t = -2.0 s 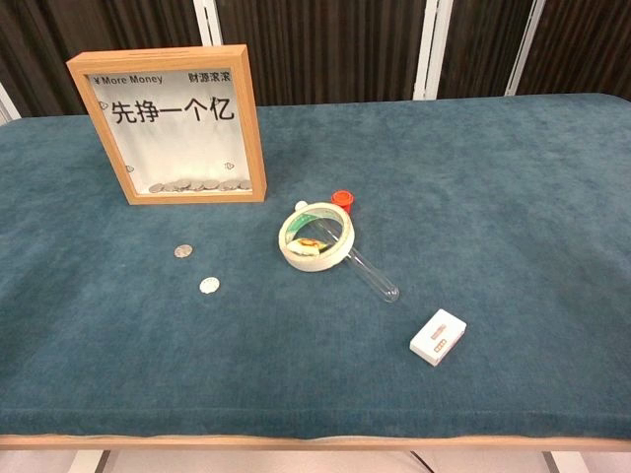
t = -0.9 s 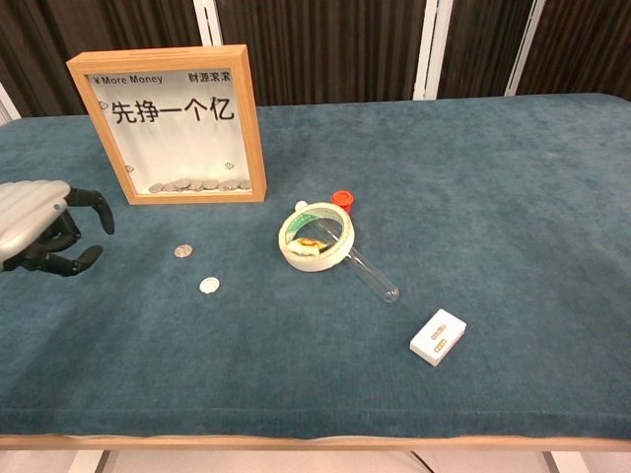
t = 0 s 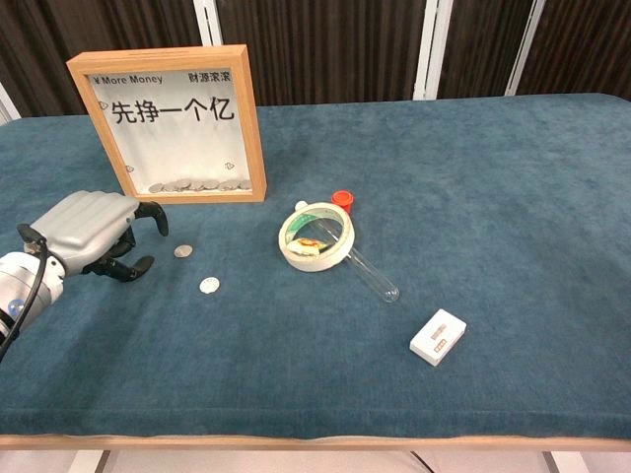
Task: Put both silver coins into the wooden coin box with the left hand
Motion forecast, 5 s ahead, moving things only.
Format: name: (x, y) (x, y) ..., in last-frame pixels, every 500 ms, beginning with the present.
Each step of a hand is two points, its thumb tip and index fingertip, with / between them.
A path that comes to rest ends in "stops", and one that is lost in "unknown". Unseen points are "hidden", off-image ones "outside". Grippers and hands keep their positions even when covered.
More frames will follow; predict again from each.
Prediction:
silver coin: (183, 251) (183, 251) (182, 251) (181, 250) (176, 251) (174, 254) (174, 252) (171, 227) (149, 134) (136, 38) (134, 7)
left robot hand: (151, 259)/(165, 234) (171, 266)/(185, 241) (176, 263)/(189, 246) (174, 262)/(187, 247) (174, 259)/(181, 250) (173, 257)/(176, 251) (172, 255)/(175, 249) (169, 230)/(171, 223) (146, 136)/(149, 129) (133, 39)/(137, 37) (132, 7)/(134, 1)

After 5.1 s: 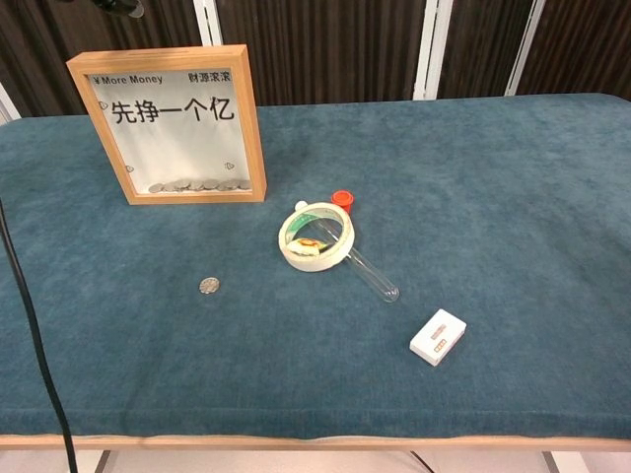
silver coin: (135, 10) (139, 30) (146, 41) (147, 45) (168, 140) (190, 184) stops
left robot hand: (133, 9)/(135, 1) (137, 29)/(138, 20) (144, 40)/(145, 32) (145, 44)/(147, 36) (143, 34)/(158, 24) (142, 84)/(158, 69) (144, 238)/(162, 222) (185, 299)/(200, 281) (190, 290)/(204, 271) (194, 295)/(210, 277) (198, 296)/(214, 279)

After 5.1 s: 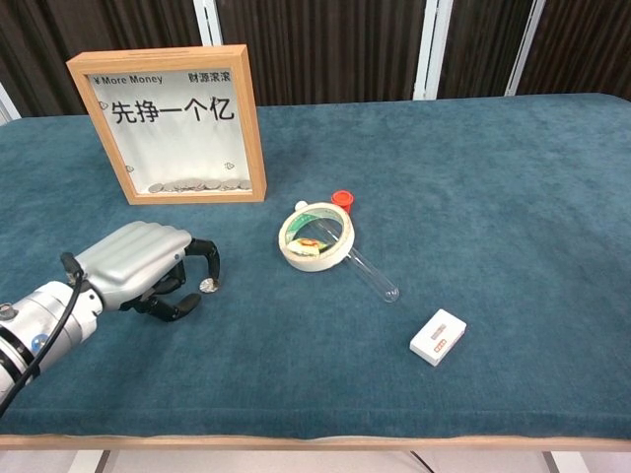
silver coin: (209, 285) (209, 285) (209, 285) (209, 286) (209, 286) (209, 284) (206, 283) (200, 283) (182, 235) (143, 119) (116, 18)
left robot hand: (198, 297)/(215, 280) (200, 295)/(214, 280) (201, 294)/(214, 280) (200, 295)/(215, 282) (200, 295)/(214, 282) (201, 294)/(214, 282) (203, 292)/(212, 283) (202, 288)/(206, 281) (184, 240)/(189, 232) (146, 125)/(151, 116) (119, 20)/(123, 11)

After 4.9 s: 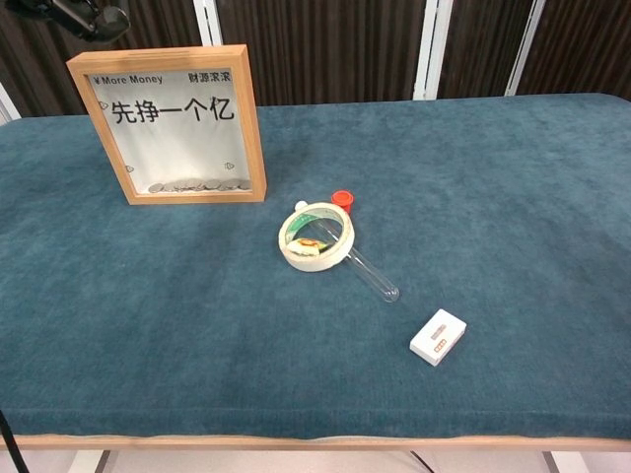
silver coin: (116, 18) hidden (118, 18) (129, 35) (141, 42) (144, 44) (146, 45) (157, 73) (194, 182) stops
left robot hand: (120, 25)/(124, 14) (112, 3)/(116, 2) (119, 23)/(119, 11) (129, 40)/(131, 27) (139, 49)/(145, 35) (142, 51)/(148, 37) (143, 51)/(150, 38) (142, 48)/(153, 41) (126, 43)/(143, 36) (57, 15)/(69, 6) outside

